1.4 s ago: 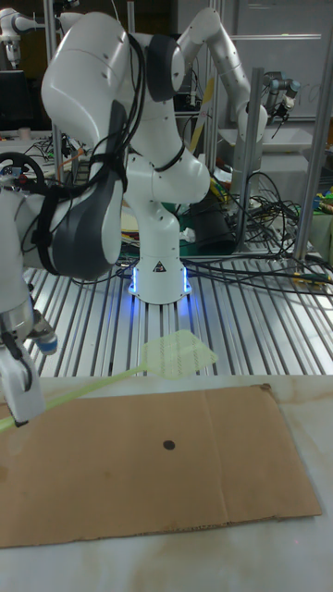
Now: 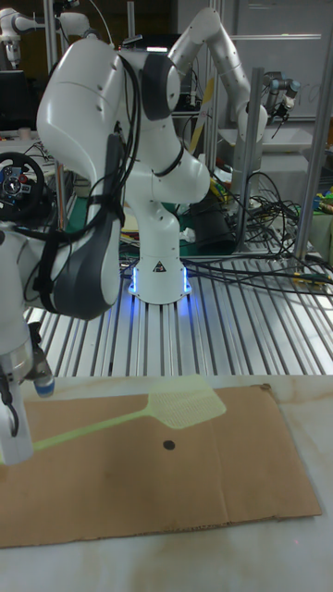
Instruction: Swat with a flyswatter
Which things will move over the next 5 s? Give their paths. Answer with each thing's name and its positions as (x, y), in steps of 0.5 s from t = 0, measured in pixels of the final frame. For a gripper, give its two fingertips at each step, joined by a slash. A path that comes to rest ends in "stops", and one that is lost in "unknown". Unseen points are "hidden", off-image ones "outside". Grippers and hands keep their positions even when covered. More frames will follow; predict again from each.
light green flyswatter: (130, 417) (125, 429) (118, 444) (116, 452) (120, 448) (126, 431) (127, 430) (127, 432) (127, 435) (127, 437) (127, 440)
robot gripper: (14, 461)/(12, 454) (11, 465)/(10, 457) (7, 470)/(7, 462) (7, 474)/(6, 465) (12, 474)/(11, 466) (18, 472)/(16, 464) (25, 472)/(19, 460) (32, 472)/(22, 454) (38, 471)/(24, 449) (45, 471)/(27, 444) (51, 471)/(30, 438)

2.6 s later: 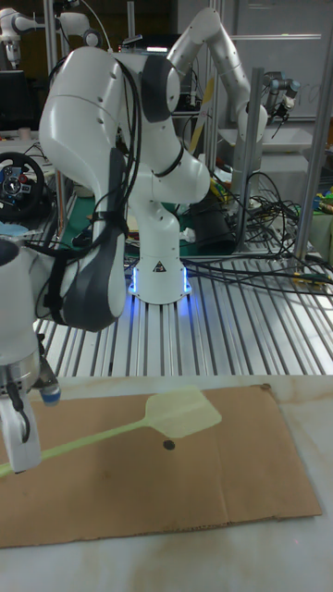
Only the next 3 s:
light green flyswatter: (127, 428) (127, 430) (127, 433) (127, 435) (127, 438) (127, 440) (127, 443)
robot gripper: (20, 472)/(17, 464) (26, 472)/(20, 459) (33, 471)/(22, 453) (40, 471)/(25, 448) (46, 471)/(28, 443) (53, 471)/(30, 437) (59, 471)/(33, 432)

